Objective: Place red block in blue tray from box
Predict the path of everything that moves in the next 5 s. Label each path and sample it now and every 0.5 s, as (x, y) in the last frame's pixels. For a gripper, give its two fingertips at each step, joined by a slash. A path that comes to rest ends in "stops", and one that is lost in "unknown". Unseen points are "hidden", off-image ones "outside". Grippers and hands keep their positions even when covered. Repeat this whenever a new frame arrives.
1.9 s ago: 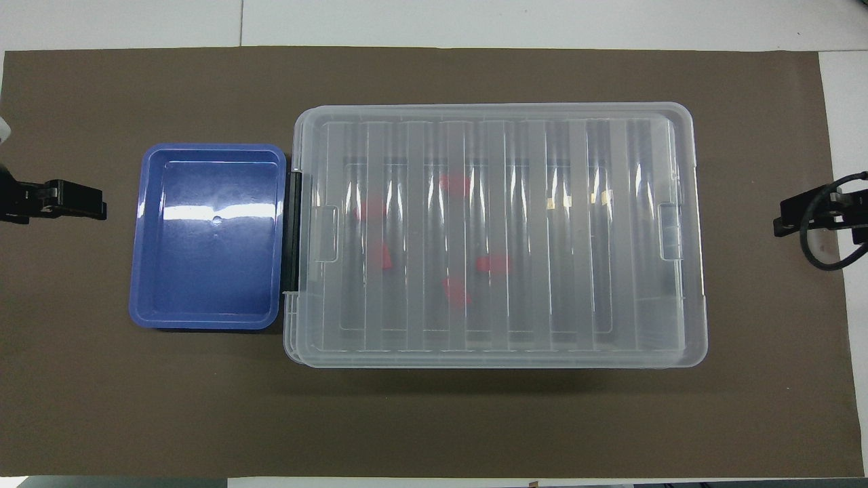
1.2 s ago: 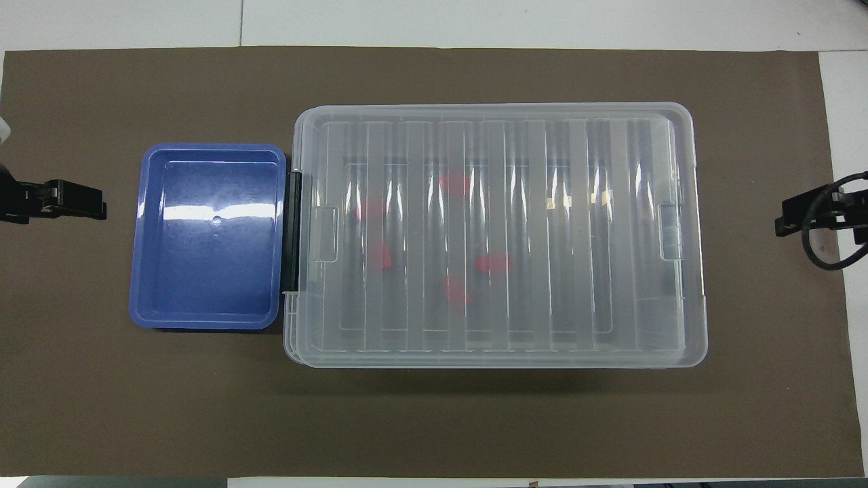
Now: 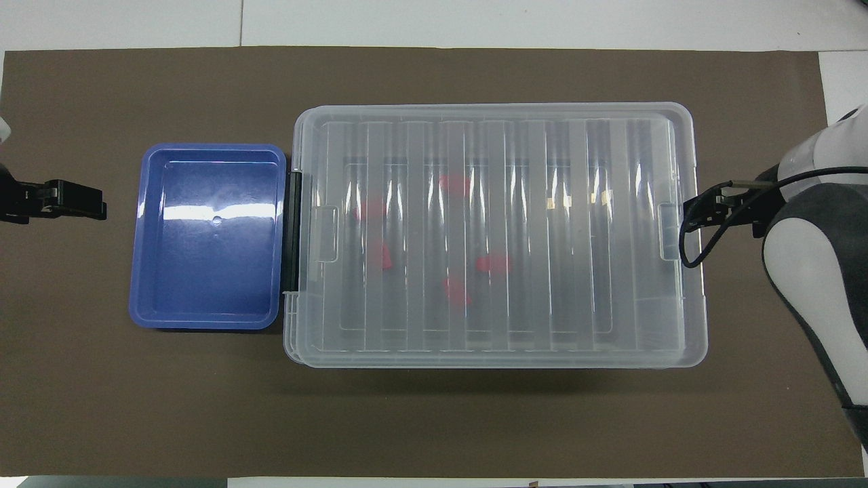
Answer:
clear plastic lid: (500, 235) (500, 235) (502, 235) (506, 235) (527, 236) (554, 237) (589, 239) (620, 240) (633, 240) stops
robot's left gripper: (95, 208)/(23, 213) (96, 208)/(25, 213) (96, 208)/(25, 213) (96, 208)/(25, 213) (96, 208)/(25, 213) (99, 208)/(28, 212) (161, 198)/(91, 198) (306, 216)/(245, 224) (360, 217)/(306, 236) (391, 221)/(343, 246) (398, 233)/(352, 256)
robot's right gripper: (749, 227)/(688, 222) (732, 230)/(673, 225) (724, 239)/(667, 235) (740, 241)/(684, 239) (766, 241)/(711, 241) (793, 242)/(739, 246) (821, 244)/(769, 251) (855, 245)/(802, 255) outside/(819, 259) outside/(821, 260) outside/(829, 245)

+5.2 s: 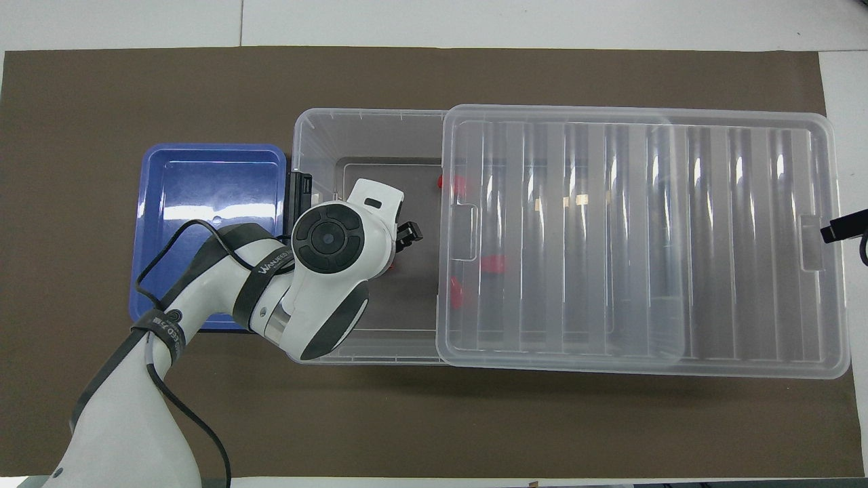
clear plastic lid: (640, 240) (640, 240) (640, 240) (640, 240) (640, 240) (640, 240) (640, 240) (640, 240) (637, 240) (621, 238) (599, 236)
red block: hidden hidden hidden hidden hidden (194, 206) (153, 211) (184, 211) (205, 210) (212, 213) (212, 213)
robot's left gripper: (402, 236)/(357, 259) (406, 254)/(368, 273) (383, 252)/(367, 260) (369, 254)/(352, 262) (324, 248)/(304, 256) (216, 225)/(195, 230) (159, 229)/(139, 231) (196, 223)/(178, 224) (213, 220)/(196, 221) (220, 224)/(196, 226) (201, 214)/(149, 218)
robot's right gripper: outside/(826, 234) (843, 203)/(775, 201) (837, 202)/(766, 198) (835, 202)/(764, 198) (835, 202)/(765, 198) outside/(811, 205) outside (860, 239)/(859, 239) (835, 236)/(835, 236) (818, 231)/(817, 231) (795, 227)/(794, 227)

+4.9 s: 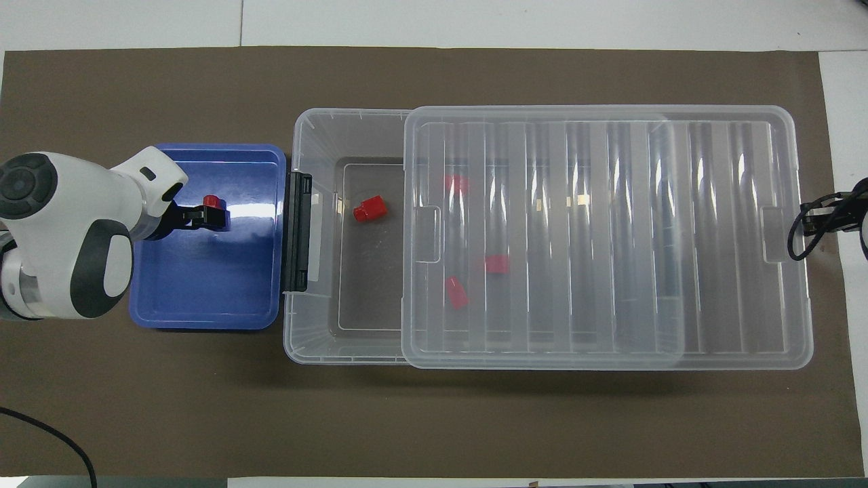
clear plastic lid: (604, 236) (583, 235) (557, 235) (534, 235) (519, 235) (509, 235) stops
robot's left gripper: (213, 218)/(164, 221) (155, 200)/(94, 206) (109, 189)/(40, 197) (91, 191)/(17, 205) (92, 196)/(19, 206) stops
robot's right gripper: (801, 228)/(800, 228) (779, 226)/(779, 226) (752, 223)/(751, 223) (728, 222)/(728, 221) (714, 218)/(714, 218) (710, 218)/(710, 218) (700, 218)/(699, 218) (735, 215)/(734, 215) (798, 216)/(782, 213) (841, 210)/(773, 201) (839, 193)/(768, 186)

